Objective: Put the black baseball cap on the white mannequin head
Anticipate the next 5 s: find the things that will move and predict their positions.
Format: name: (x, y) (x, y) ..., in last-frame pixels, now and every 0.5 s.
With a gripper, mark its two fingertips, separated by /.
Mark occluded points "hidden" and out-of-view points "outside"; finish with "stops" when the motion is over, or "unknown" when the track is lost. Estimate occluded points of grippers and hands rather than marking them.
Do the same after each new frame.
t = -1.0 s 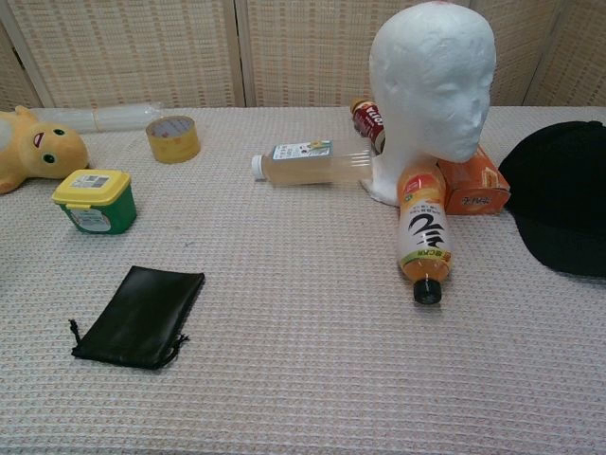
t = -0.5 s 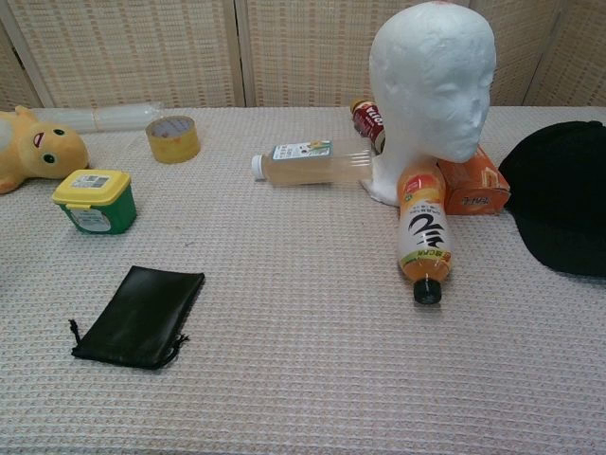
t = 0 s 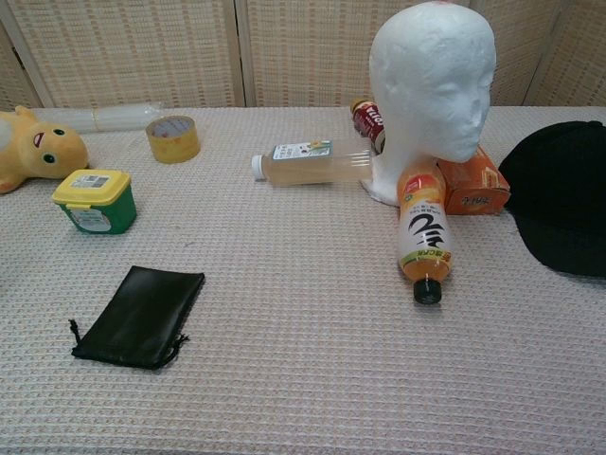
black baseball cap: (574, 194) (574, 194) (574, 194) (574, 194) (574, 186) (587, 136) (593, 119) (603, 76) (555, 38) (458, 9) (425, 16)
robot gripper: outside outside outside (597, 267)/(604, 246) (602, 252)/(604, 236) outside outside outside outside outside (397, 34)/(399, 17)

